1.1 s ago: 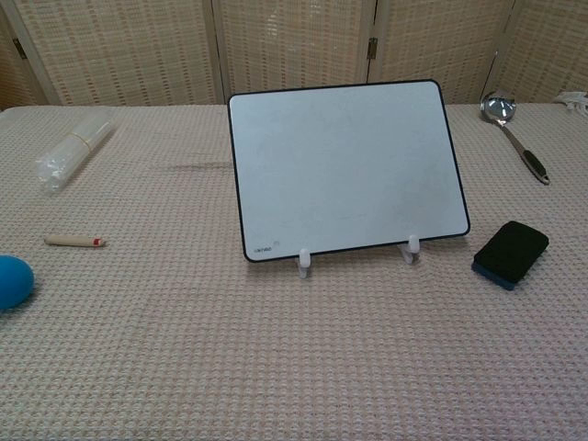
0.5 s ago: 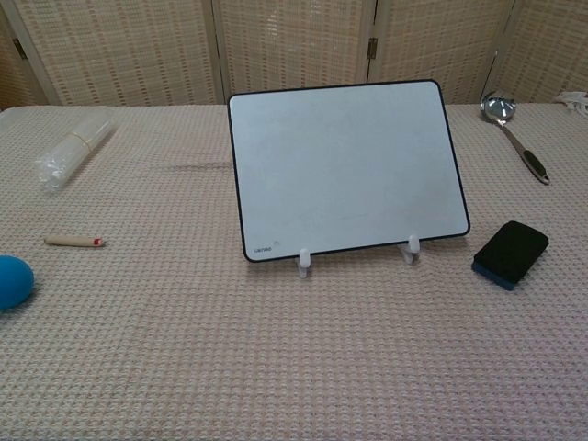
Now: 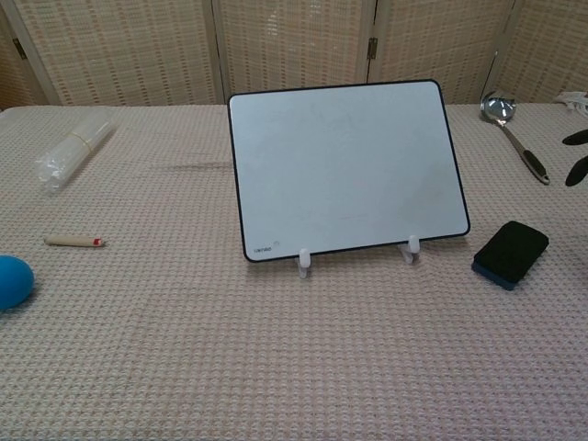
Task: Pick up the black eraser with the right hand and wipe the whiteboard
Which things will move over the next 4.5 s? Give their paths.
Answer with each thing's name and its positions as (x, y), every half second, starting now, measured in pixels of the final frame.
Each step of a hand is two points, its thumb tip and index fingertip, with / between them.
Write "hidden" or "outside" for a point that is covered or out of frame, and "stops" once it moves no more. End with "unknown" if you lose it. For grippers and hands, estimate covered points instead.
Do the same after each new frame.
black eraser with blue base: (511, 255) (511, 255) (511, 255) (512, 253) (517, 234) (462, 181) (408, 151) (384, 146) (382, 152) (382, 152)
five-fingered robot hand: (586, 233)/(569, 184) (557, 255)/(510, 211) (536, 263)/(491, 223) (531, 266)/(492, 231) (535, 248)/(498, 215) (478, 198)/(445, 159) (422, 169)/(396, 127) (397, 163)/(374, 122) (393, 170)/(358, 111) (407, 167)/(363, 85)

